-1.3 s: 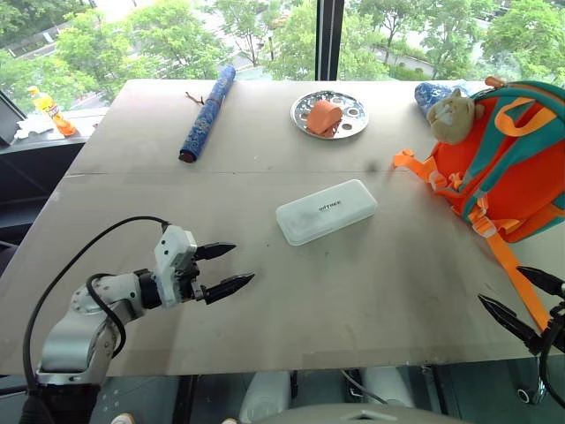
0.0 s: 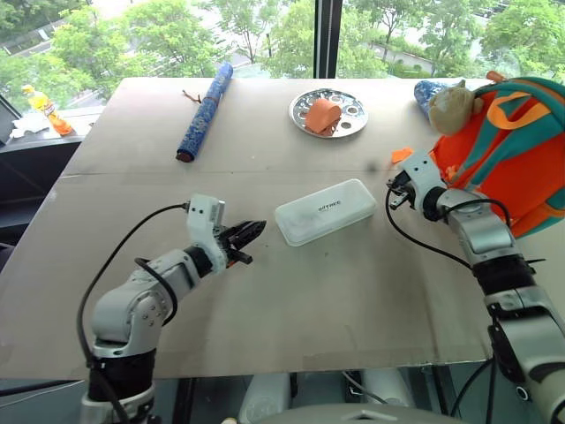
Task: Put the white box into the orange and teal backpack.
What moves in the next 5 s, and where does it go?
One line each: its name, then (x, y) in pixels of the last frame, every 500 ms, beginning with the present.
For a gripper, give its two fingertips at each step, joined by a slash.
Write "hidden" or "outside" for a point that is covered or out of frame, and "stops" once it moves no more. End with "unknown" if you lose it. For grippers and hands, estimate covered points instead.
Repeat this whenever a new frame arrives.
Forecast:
white plastic box: (326, 212) (321, 220) (315, 229) (312, 231) (310, 231) (305, 226) (308, 208) (311, 187) (297, 162) (284, 133) (342, 151)
orange and teal backpack: (505, 159) (503, 158) (500, 157) (500, 156) (500, 156) (500, 156) (500, 156) (502, 154) (495, 156) (474, 177) (480, 190)
beige plush zipper charm: (452, 110) (448, 111) (443, 111) (442, 111) (442, 111) (446, 111) (448, 111) (450, 108) (436, 114) (395, 157) (417, 184)
left gripper: (262, 222)/(267, 223) (266, 228)/(269, 230) (264, 229)/(266, 233) (268, 228)/(267, 232) (283, 222)/(275, 228) (291, 222)/(283, 228) (296, 209)/(290, 214) (298, 188)/(292, 194) (284, 165)/(280, 171) (272, 139)/(269, 144) (328, 161)/(325, 159)
right gripper: (387, 184)/(390, 181) (376, 205)/(379, 202) (366, 231)/(368, 227) (363, 234)/(365, 230) (362, 230)/(364, 227) (362, 226)/(364, 223) (413, 213)/(439, 205) (455, 179)/(499, 167) (438, 155)/(463, 147) (419, 206)/(428, 205) (453, 222)/(460, 221)

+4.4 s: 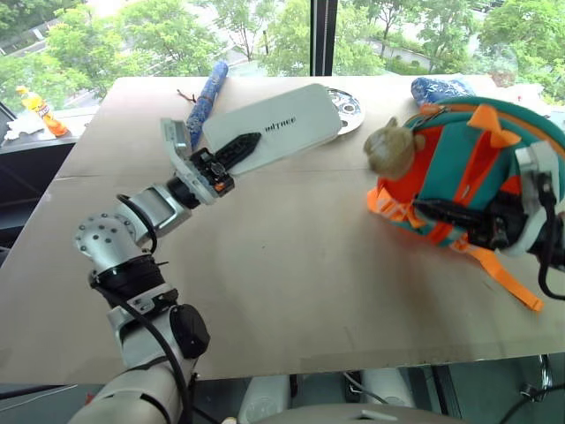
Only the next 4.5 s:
white plastic box: (272, 130) (330, 148) (388, 165) hidden hidden hidden hidden hidden hidden hidden
orange and teal backpack: (472, 174) (479, 188) (486, 201) (482, 197) (474, 193) (465, 188) (460, 187) (458, 183) (450, 174) (455, 183)
beige plush zipper charm: (391, 151) (412, 178) (433, 206) (428, 205) (415, 195) (400, 183) (413, 190) (407, 184) (350, 212) (337, 219)
left gripper: (261, 134)/(258, 141) (316, 157)/(313, 156) (372, 179)/(369, 171) (462, 178)/(459, 171) (437, 164)/(434, 161) (388, 148)/(383, 150) (402, 184)/(393, 178) (395, 182)/(390, 179) (343, 211)/(340, 209) (333, 202)/(325, 194)
right gripper: (412, 203)/(422, 202) (446, 219)/(454, 218) (480, 235)/(486, 233) (454, 232)/(460, 229) (449, 225)/(455, 222) (449, 216)/(455, 215) (444, 218)/(449, 216) (443, 206)/(448, 204) (462, 183)/(468, 182) (463, 217)/(469, 215)

